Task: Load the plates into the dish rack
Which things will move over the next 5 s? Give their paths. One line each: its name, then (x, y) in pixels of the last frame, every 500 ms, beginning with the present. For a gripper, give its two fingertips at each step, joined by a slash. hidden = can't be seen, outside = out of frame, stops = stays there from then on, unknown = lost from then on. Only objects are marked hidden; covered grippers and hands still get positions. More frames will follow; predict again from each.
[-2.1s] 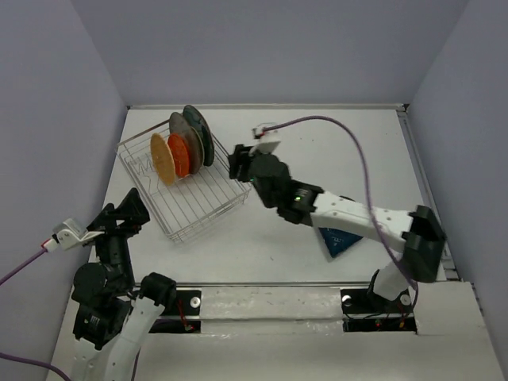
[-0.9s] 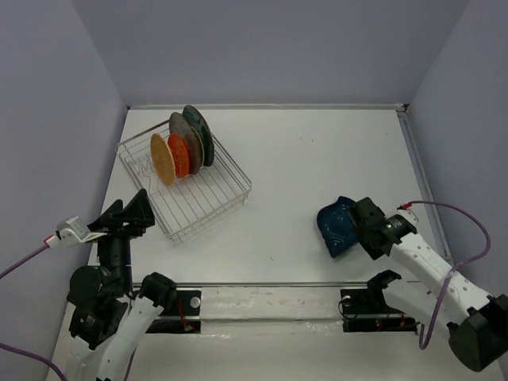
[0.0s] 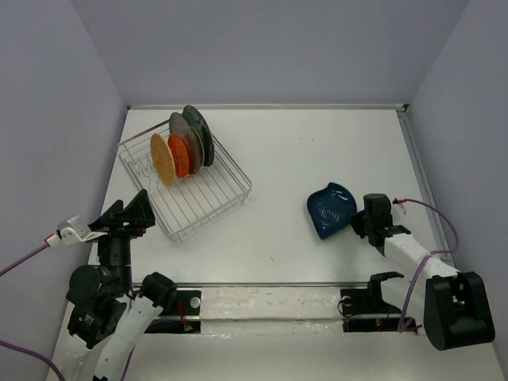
dark blue leaf-shaped plate: (332, 210) (328, 203) (278, 167) (186, 137) (157, 151) (186, 165) (209, 160) (202, 157) (200, 161) stops
robot's left gripper: (119, 199)/(143, 189) (123, 197)/(148, 187) (134, 190)/(161, 178) (112, 201)/(136, 181) (118, 192)/(142, 176) (144, 176)/(166, 159) (176, 156)/(186, 146) (195, 157)/(205, 141) (196, 158)/(204, 144) (196, 152)/(198, 149) (197, 155)/(198, 154)
robot's right gripper: (351, 218)/(351, 219) (356, 209)/(356, 209) (304, 157)/(304, 157) (199, 123)/(200, 123) (180, 140)/(180, 140) (214, 154)/(214, 154) (227, 145)/(227, 145) (219, 148)/(219, 148) (207, 160)/(207, 160) (204, 159)/(204, 159) (202, 167)/(211, 160)

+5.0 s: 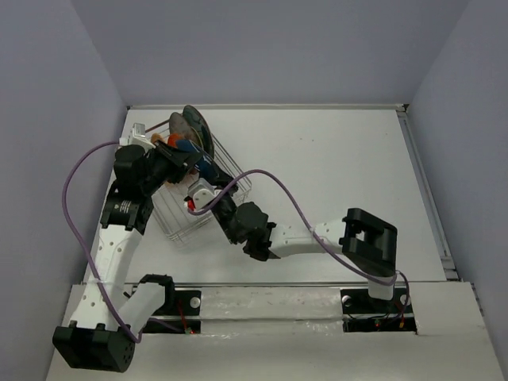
dark blue leaf-shaped plate: (199, 161) (174, 161) (145, 145) (140, 160) (141, 162) (142, 163) (144, 163) (145, 167) (144, 171) stops
robot's left gripper: (197, 155)/(198, 154) (171, 153)/(172, 151) (143, 136)/(144, 135) (135, 146)/(136, 144) (139, 146)/(140, 145) (141, 141)/(142, 140) (141, 143)/(143, 142) (143, 154)/(144, 152) (135, 157)/(151, 142) (141, 137)/(163, 124) (167, 168)/(190, 173)
robot's right gripper: (202, 168)/(212, 160) (213, 160)/(238, 147) (240, 166)/(264, 154) (265, 181)/(288, 171) (266, 187)/(288, 179) (265, 189)/(287, 180) (264, 189)/(286, 180) (264, 189)/(286, 180) (268, 187)/(290, 178) (297, 178)/(319, 171) (361, 175)/(382, 174)

